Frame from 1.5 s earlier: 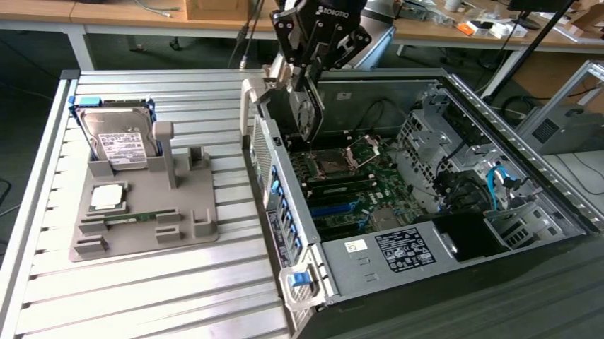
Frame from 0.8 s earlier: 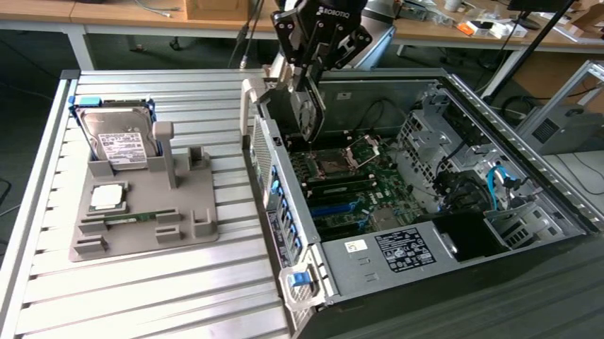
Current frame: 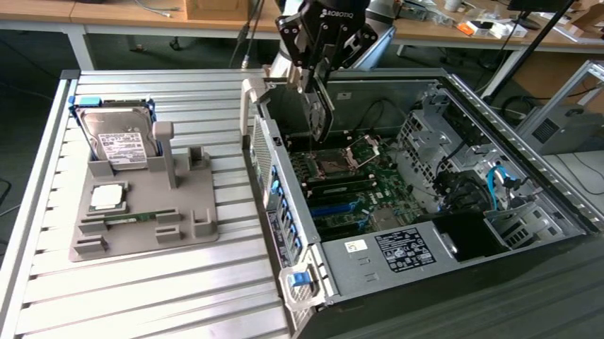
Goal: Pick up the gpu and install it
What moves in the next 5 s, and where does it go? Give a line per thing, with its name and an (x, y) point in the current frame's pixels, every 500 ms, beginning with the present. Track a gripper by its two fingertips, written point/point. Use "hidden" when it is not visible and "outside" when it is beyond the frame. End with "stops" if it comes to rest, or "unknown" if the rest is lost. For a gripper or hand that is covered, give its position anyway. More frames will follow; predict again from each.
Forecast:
graphics card: (315, 107) (317, 109) (319, 110) (323, 112) (330, 114) (338, 117) (345, 120) (354, 124) (361, 129) (368, 132) (375, 135)
gripper: (317, 88)/(307, 88) (318, 88)/(307, 88) (318, 90)/(307, 90) (324, 95)/(314, 95) (332, 98)/(322, 98) (339, 100)/(329, 100) (347, 104)/(337, 104) (355, 109)/(345, 109) (363, 114)/(353, 114) (371, 118)/(361, 118) (378, 122)/(368, 122)

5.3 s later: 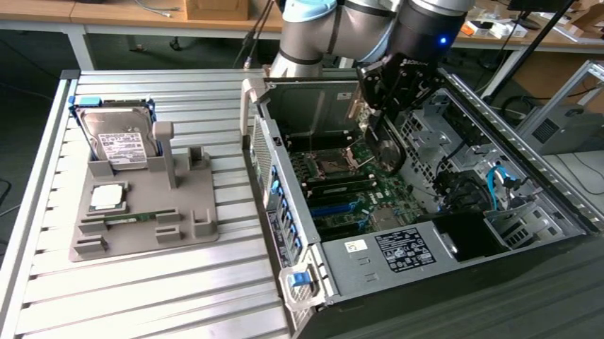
graphics card: (380, 137) (388, 139) (396, 140) (399, 140) (400, 139) stops
gripper: (383, 125)/(374, 125) (390, 127)/(381, 127) (399, 127)/(389, 127) (404, 127)/(395, 127) stops

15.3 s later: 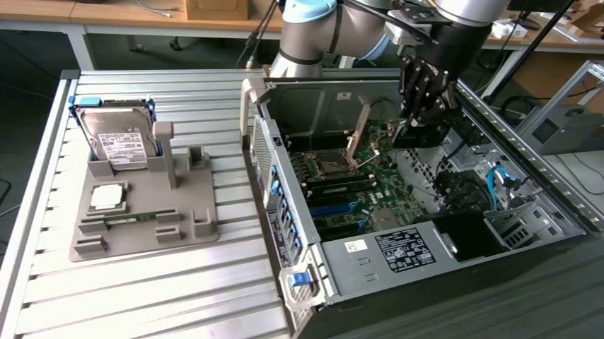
graphics card: (399, 135) (399, 137) (398, 139) (396, 140) (395, 141) (393, 143) (390, 145) (388, 146) (386, 148) (384, 150) (382, 151)
gripper: (403, 125)/(407, 132) (403, 128)/(408, 135) (401, 129)/(406, 136) (400, 131)/(405, 138) (399, 132)/(403, 139) (397, 133)/(401, 141) (395, 135)/(399, 142) (391, 137)/(396, 144) (390, 139)/(394, 147) stops

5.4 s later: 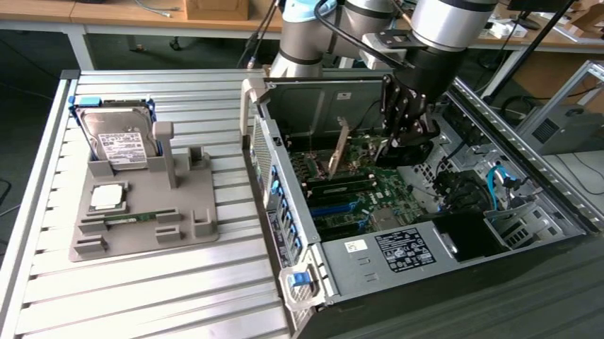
graphics card: (380, 153) (377, 154) (376, 155) (375, 156) (374, 157) (374, 157) (373, 157) (370, 156) stops
gripper: (385, 144)/(389, 152) (382, 146)/(386, 154) (381, 147)/(385, 155) (380, 147)/(385, 155) (380, 148)/(385, 155) (379, 148)/(385, 156) (379, 148)/(384, 155) (377, 149)/(382, 156) stops

